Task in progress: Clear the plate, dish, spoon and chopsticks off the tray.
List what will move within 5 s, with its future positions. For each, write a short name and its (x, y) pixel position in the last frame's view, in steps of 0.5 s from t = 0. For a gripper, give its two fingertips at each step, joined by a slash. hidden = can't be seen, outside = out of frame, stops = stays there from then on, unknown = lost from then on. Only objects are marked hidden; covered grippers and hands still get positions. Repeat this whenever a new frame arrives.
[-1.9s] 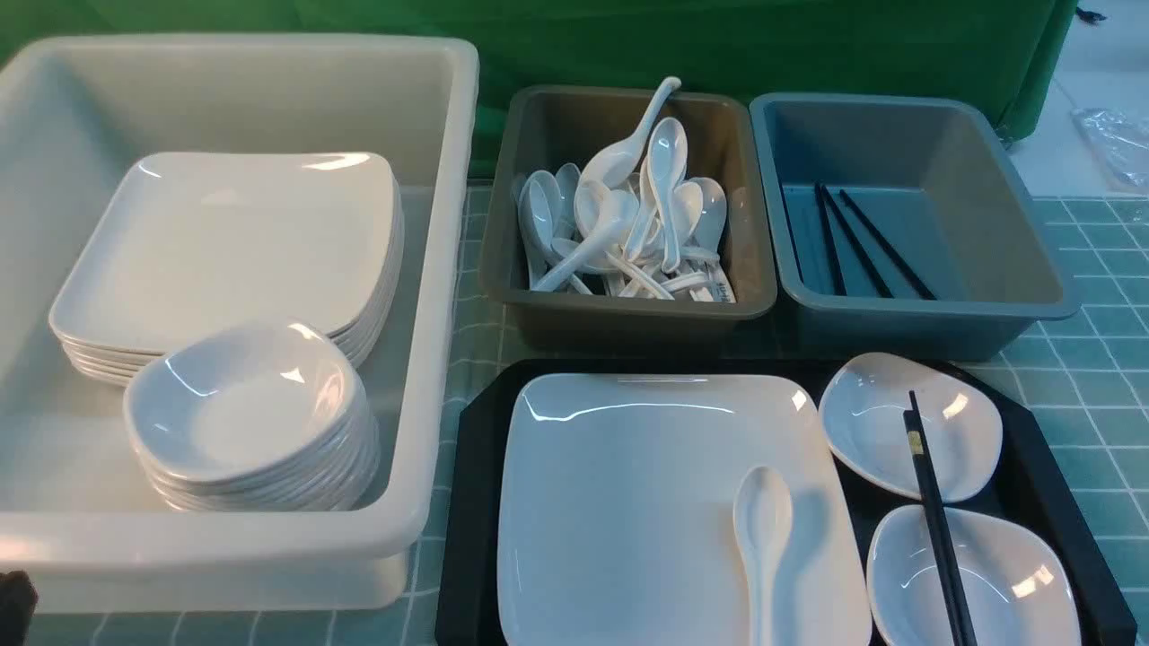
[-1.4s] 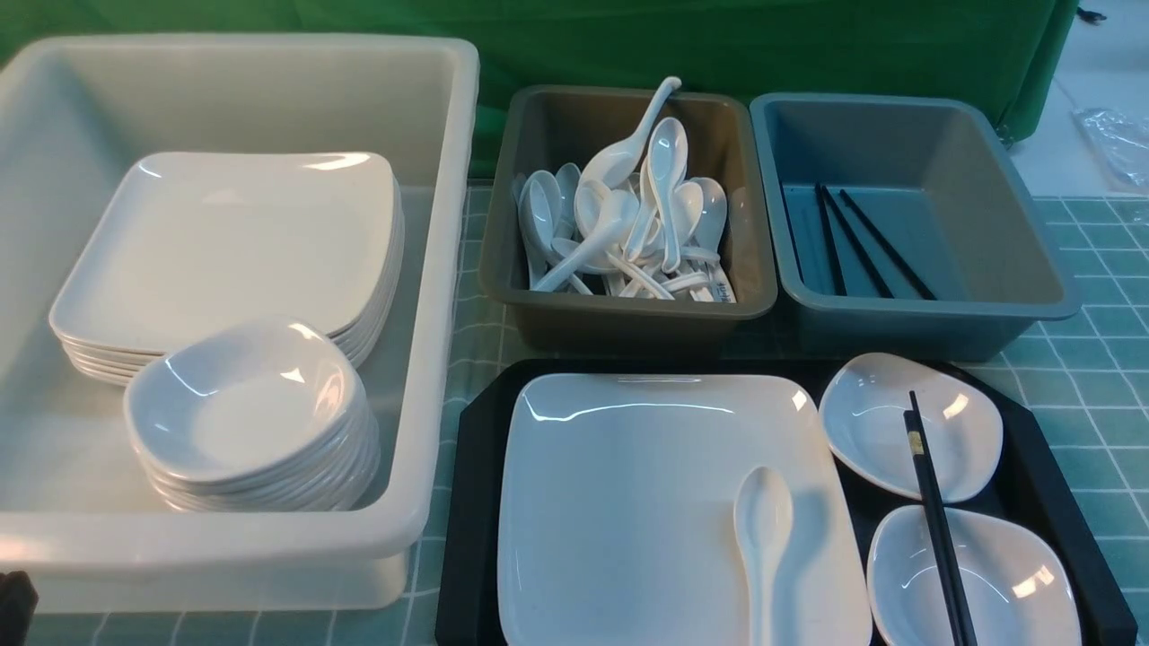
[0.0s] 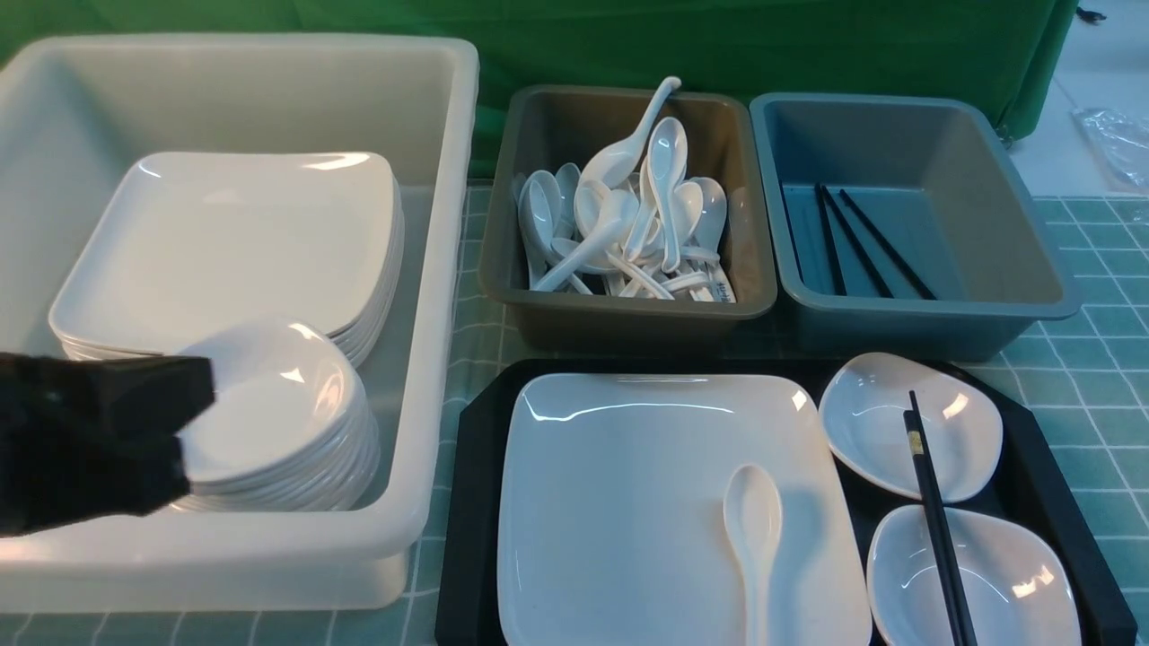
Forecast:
pair of black chopsticks: (943, 529) (943, 529) (943, 529) (943, 529) (943, 529) (961, 452) (955, 192) (905, 222) (908, 246) stops
robot's left gripper: (187, 382)/(190, 382) (306, 393)/(309, 394) (369, 408)/(371, 409) (346, 415)/(348, 417) (346, 417)/(348, 419) (346, 417)/(348, 419) (383, 364)/(385, 367) (397, 374)/(399, 378) (389, 385)/(391, 389) stops
robot's right gripper: outside outside (1051, 556)/(1085, 551) (925, 574)/(987, 564) (903, 599)/(952, 590) (941, 587)/(957, 582) (935, 181)/(950, 181) (886, 156)/(942, 162) (949, 325)/(985, 307) outside/(971, 599) outside/(956, 579)

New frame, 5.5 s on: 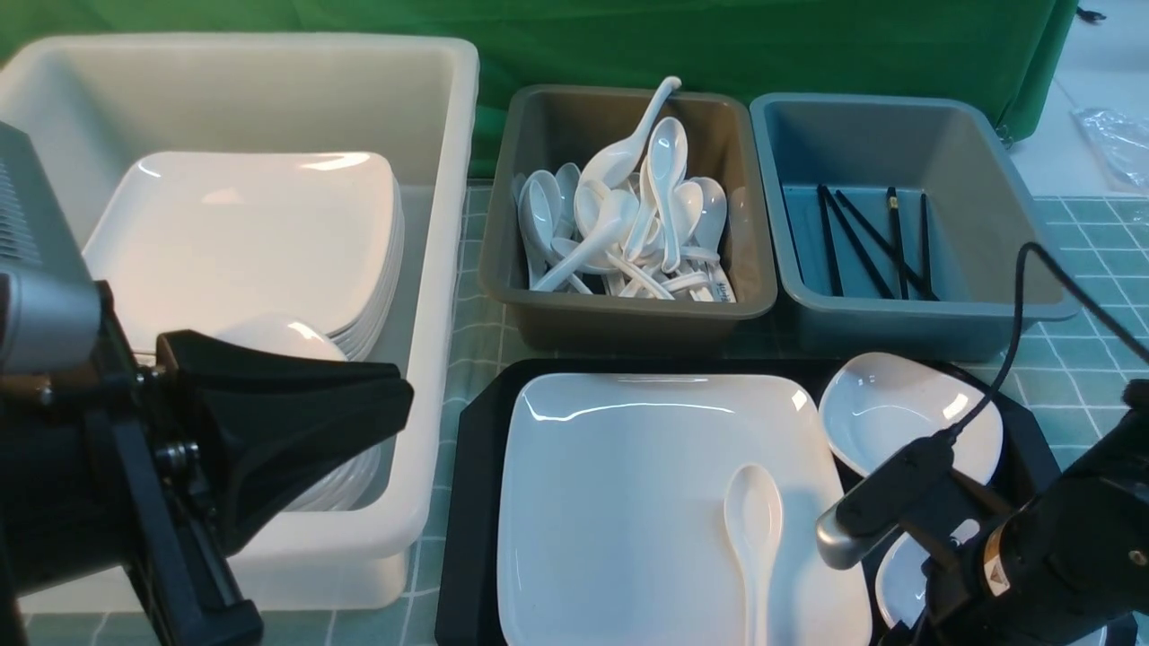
small white dish: (986, 594) (738, 489) (490, 383) (242, 278) (241, 384) stops
small white dish: (912, 427) (911, 425) (911, 423) (910, 422) (910, 422) (910, 422) (910, 422) (910, 418) (921, 415) (855, 325) (219, 327)
robot's left gripper: (392, 394)/(394, 397) (396, 404)/(398, 407) (334, 400)/(336, 403) outside outside (24, 462)/(27, 465) (102, 376)/(106, 379) (100, 369)/(103, 372) (104, 384)/(108, 387) (64, 382)/(67, 385) outside
robot's right gripper: outside/(957, 622) outside/(936, 637) (909, 463)/(916, 455) (261, 358)/(263, 346) (239, 451)/(242, 399) (495, 307)/(509, 261) (942, 502)/(976, 444) (888, 516)/(916, 461) (891, 489)/(899, 470) (837, 389)/(841, 381) (247, 385)/(246, 373)

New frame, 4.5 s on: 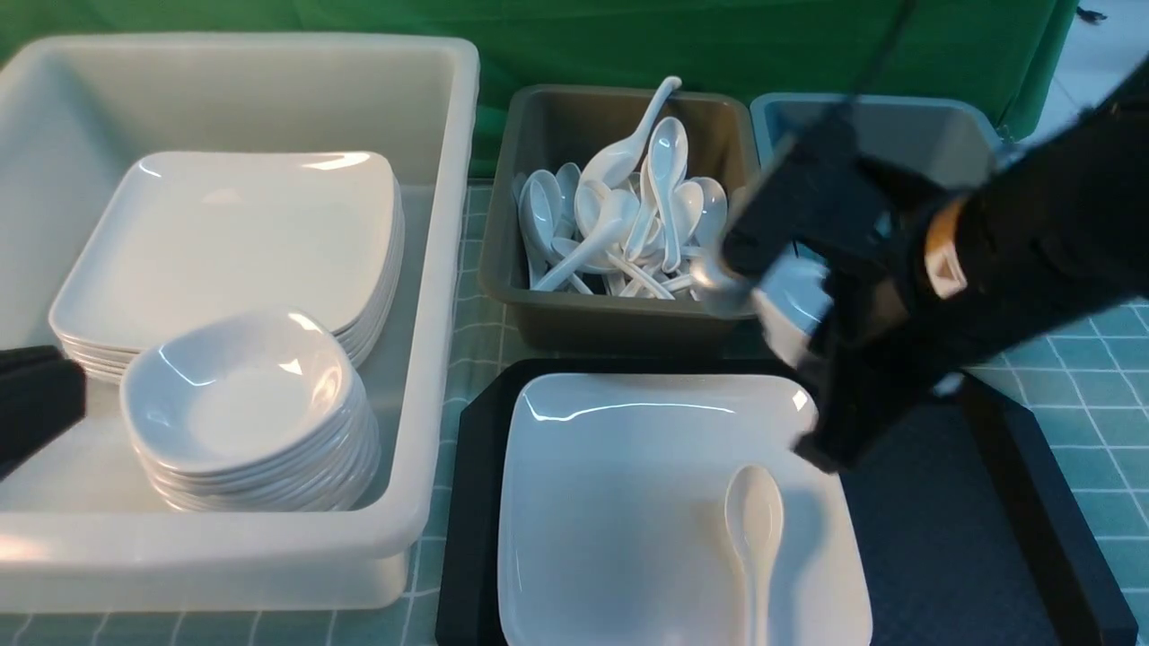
small white dish: (855, 325) (219, 327) (228, 362) (233, 384) stops
white soup spoon: (756, 562) (756, 562) (756, 562) (756, 562) (756, 562) (756, 562) (763, 568) (725, 276) (617, 157) (601, 219) (601, 219)
robot's left gripper: (64, 382)/(67, 385) outside outside (240, 528)/(242, 530) (629, 525)/(629, 525) (740, 591)/(791, 623) (733, 592)/(759, 609) (749, 325)/(763, 335) (590, 95)/(612, 100) (570, 132)/(615, 150) (594, 586)/(591, 611)
robot's right gripper: (837, 389)/(841, 381) (247, 385)/(246, 373) (258, 463)/(248, 371) (616, 309)/(629, 276) outside outside outside outside outside outside outside

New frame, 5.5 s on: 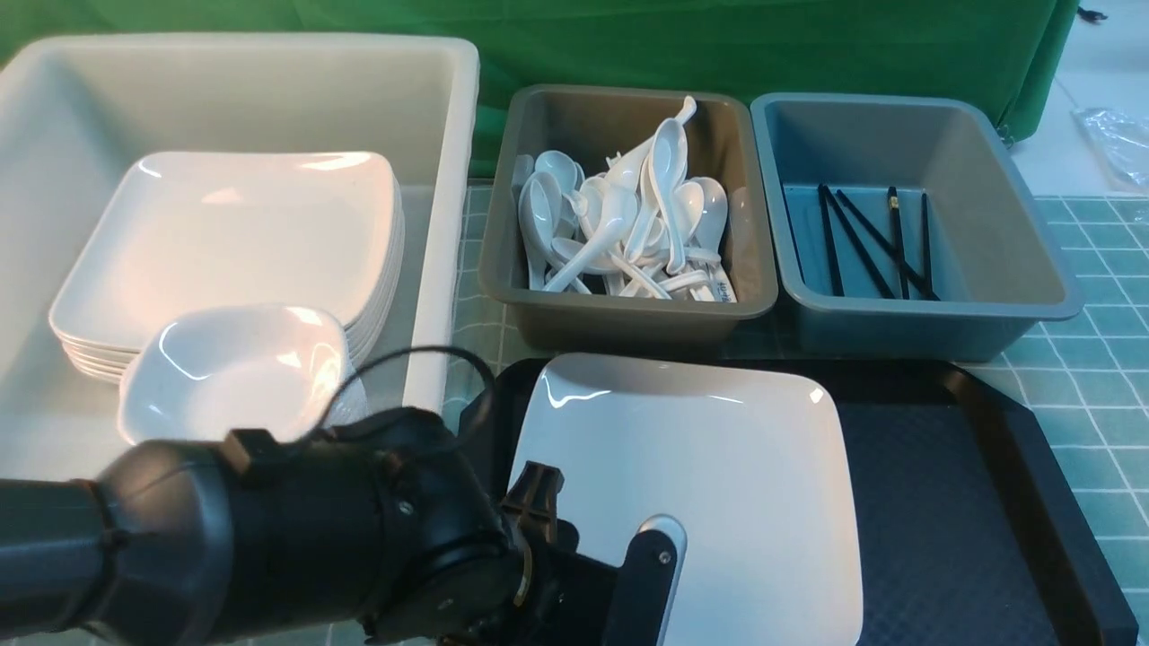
large white square plate: (680, 508) (673, 502) (682, 506) (724, 422) (549, 212) (216, 154) (184, 224) (206, 237) (224, 248) stops
robot's left gripper: (552, 584)/outside (532, 575)/(519, 611) (602, 612)/(599, 621) (640, 519)/(640, 527) (424, 146)/(426, 156) (235, 178)/(237, 183) (261, 265)/(265, 270) (263, 250)/(310, 306) (307, 153)/(383, 224) (203, 122)/(205, 124) (170, 370)/(172, 371)
robot's right gripper: outside outside outside outside outside (1108, 227)/(1112, 224) (1114, 268)/(1117, 264) (1114, 296)/(1118, 292) (1105, 303)/(1109, 300) (1140, 354)/(1146, 350) outside

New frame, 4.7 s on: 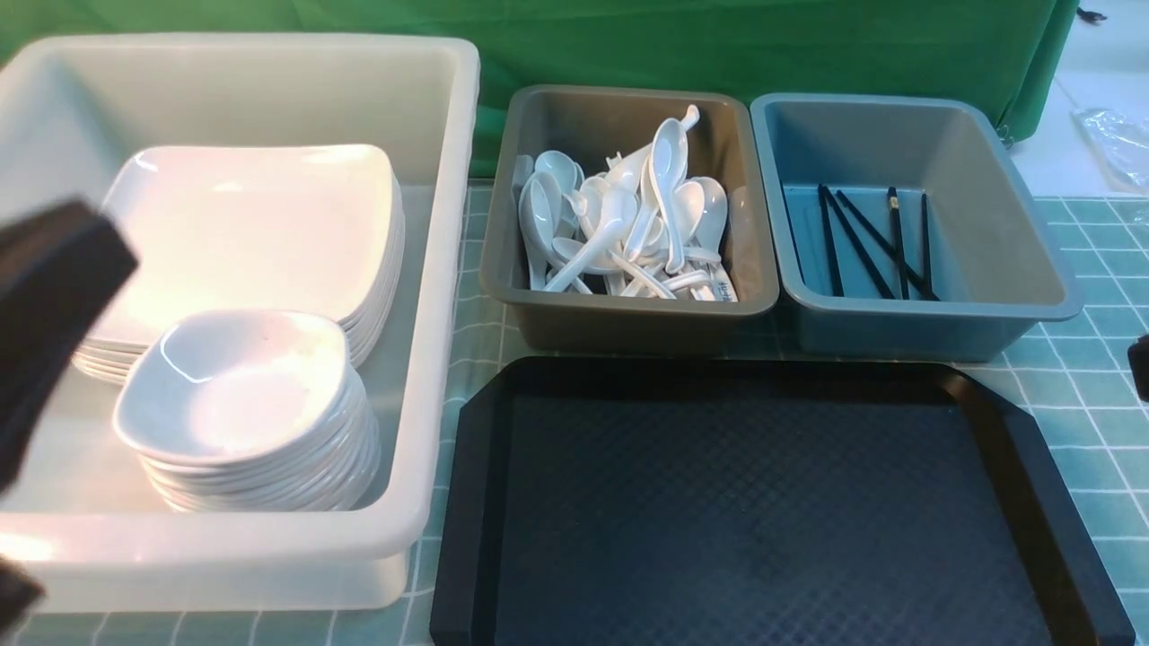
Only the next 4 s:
robot's left gripper: (108, 247)/(110, 248) (215, 445)/(218, 446) (258, 570)/(260, 572) (266, 616)/(268, 618) (266, 616)/(268, 618) (265, 615)/(267, 617) (1, 579)/(4, 578) (5, 592)/(8, 592) (5, 592)/(8, 592)
robot's right gripper: outside (1147, 370)/outside outside outside outside outside outside stops

